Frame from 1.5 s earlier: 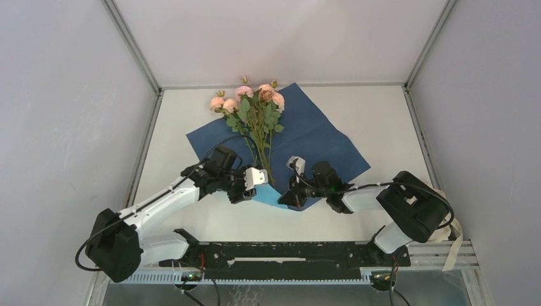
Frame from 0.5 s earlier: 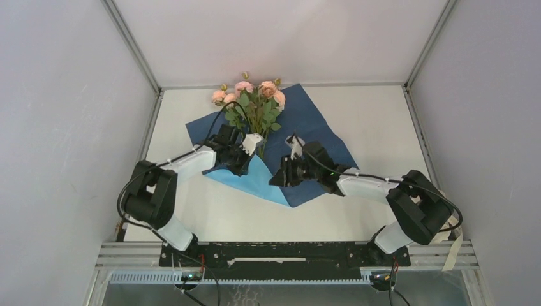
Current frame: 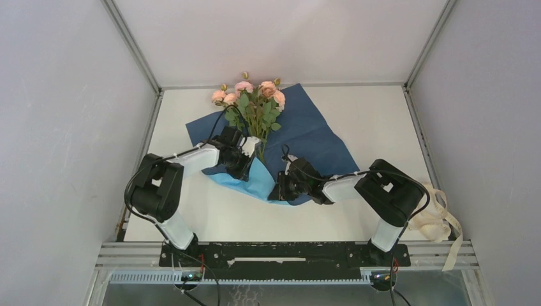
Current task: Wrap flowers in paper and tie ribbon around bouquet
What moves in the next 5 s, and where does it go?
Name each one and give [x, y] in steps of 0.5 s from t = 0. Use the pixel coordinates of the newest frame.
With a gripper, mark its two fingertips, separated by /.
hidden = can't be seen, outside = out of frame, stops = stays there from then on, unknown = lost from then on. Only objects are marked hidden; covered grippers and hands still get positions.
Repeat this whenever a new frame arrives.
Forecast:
robot's left gripper: [244, 178]/[247, 180] [231, 163]/[234, 166] [239, 190]/[239, 190] [208, 188]/[208, 188] [209, 180]/[219, 185] [221, 182]/[224, 184] [216, 183]/[220, 185] [211, 181]/[220, 189] [218, 180]/[222, 182] [221, 186]/[221, 186] [224, 198]/[224, 198]
robot's right gripper: [269, 198]/[271, 198] [269, 197]/[271, 198] [270, 198]/[271, 198] [270, 198]/[271, 198] [270, 198]/[271, 198] [271, 198]/[273, 199] [275, 198]/[277, 199] [280, 198]/[282, 198] [283, 199]/[287, 199] [282, 200]/[287, 200] [292, 202]/[292, 202]

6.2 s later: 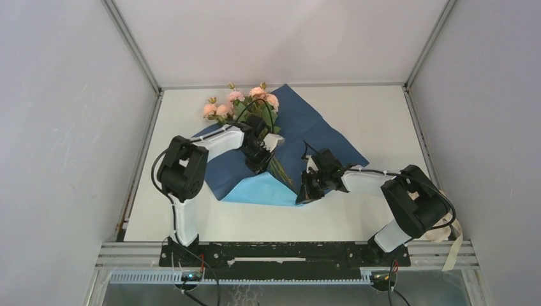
robot's left gripper: [262, 177]/[264, 178] [239, 151]/[245, 155] [235, 180]/[247, 191] [246, 192]/[246, 192] [245, 194]/[245, 194] [245, 194]/[245, 194] [246, 191]/[246, 191] [234, 183]/[243, 188] [254, 189]/[259, 195] [257, 188]/[263, 193] [257, 188]/[263, 192]
robot's right gripper: [296, 202]/[296, 202] [298, 202]/[298, 202] [297, 201]/[297, 201] [299, 199]/[300, 199] [307, 195]/[317, 198] [300, 198]/[309, 205] [309, 201]/[309, 201] [308, 197]/[308, 197] [306, 194]/[306, 194] [299, 190]/[299, 190] [293, 199]/[307, 203]

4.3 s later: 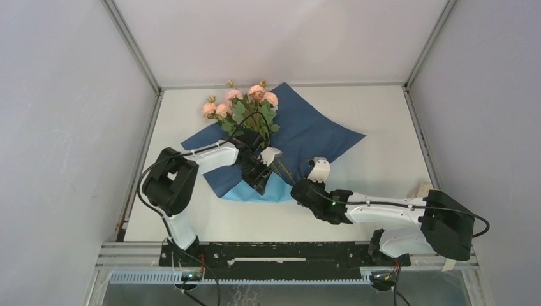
robot's left gripper: [258, 189]/[263, 194] [257, 188]/[263, 192] [257, 188]/[263, 192] [257, 188]/[263, 192] [257, 188]/[263, 192] [256, 187]/[262, 190] [253, 184]/[257, 186] stops
robot's right gripper: [302, 191]/[302, 191] [292, 196]/[305, 196] [290, 195]/[302, 200] [298, 197]/[303, 199] [301, 167]/[305, 168] [290, 181]/[290, 181] [276, 186]/[276, 186] [270, 187]/[271, 187] [278, 177]/[284, 177] [278, 193]/[291, 190] [281, 194]/[281, 194]

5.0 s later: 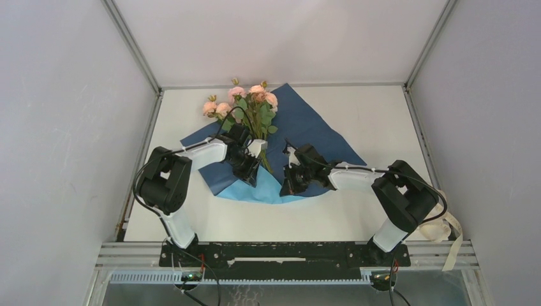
robot's left gripper: [251, 183]/[255, 185] [245, 176]/[254, 182] [241, 174]/[250, 181] [230, 177]/[241, 183] [229, 192]/[235, 196] [232, 188]/[237, 196] [242, 192]/[243, 194] [218, 198]/[219, 199] [267, 173]/[270, 175] [272, 175]/[276, 177] [272, 175]/[276, 177]
robot's right gripper: [281, 194]/[281, 194] [281, 195]/[281, 195] [288, 194]/[288, 194] [291, 191]/[291, 191] [292, 191]/[292, 191] [292, 192]/[292, 192] [293, 194]/[293, 194] [293, 194]/[293, 194] [295, 193]/[295, 193] [301, 180]/[311, 184] [302, 194]/[312, 206]

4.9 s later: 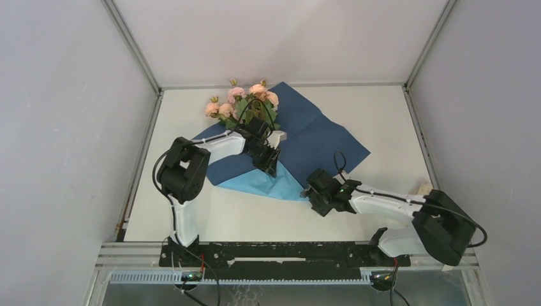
blue wrapping paper: [276, 148] [276, 148] [277, 147] [276, 143] [264, 141] [257, 139] stops
robot's left gripper: [272, 175]/[276, 177] [272, 175]/[276, 177] [266, 171]/[273, 176] [273, 173]/[280, 177] [273, 173]/[279, 176] [259, 159]/[266, 161] [226, 142]/[236, 139] [230, 140]/[237, 137] [240, 158]/[249, 155] [245, 156]/[245, 156] [244, 165]/[244, 165]
robot's right gripper: [303, 196]/[313, 207] [304, 198]/[304, 198] [311, 192]/[311, 192] [309, 184]/[309, 184] [284, 189]/[284, 189] [271, 195]/[271, 195] [269, 194]/[269, 194] [269, 194]/[269, 194] [269, 194]/[269, 194] [267, 196]/[270, 192] [264, 205]/[267, 199]

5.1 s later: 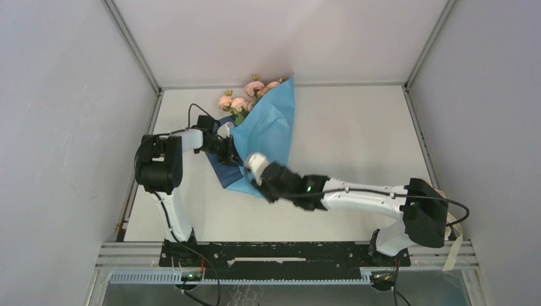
blue wrapping paper: [257, 144] [257, 145] [256, 144] [255, 144] [254, 144] [254, 144] [254, 144] [257, 139] [268, 137] [275, 138] [276, 142]
bunch of pink roses: [257, 114] [257, 114] [257, 114] [257, 114] [257, 114] [257, 114] [257, 114] [258, 113] [262, 112] [268, 114] [270, 118]
robot's left gripper: [244, 165]/[244, 165] [242, 165]/[242, 165] [242, 164]/[242, 164] [223, 160]/[237, 155] [212, 186]/[223, 173] [231, 193]/[239, 182] [234, 188]/[234, 188] [231, 181]/[231, 181] [260, 172]/[260, 172] [271, 185]/[271, 185] [273, 195]/[273, 195]
robot's right gripper: [261, 189]/[265, 184] [283, 145]/[283, 145] [265, 155]/[265, 155] [257, 182]/[257, 182] [257, 182]/[257, 182] [256, 181]/[256, 181] [256, 182]/[256, 182] [254, 182]/[254, 182] [254, 178]/[254, 178] [263, 175]/[263, 175] [283, 158]/[285, 160]

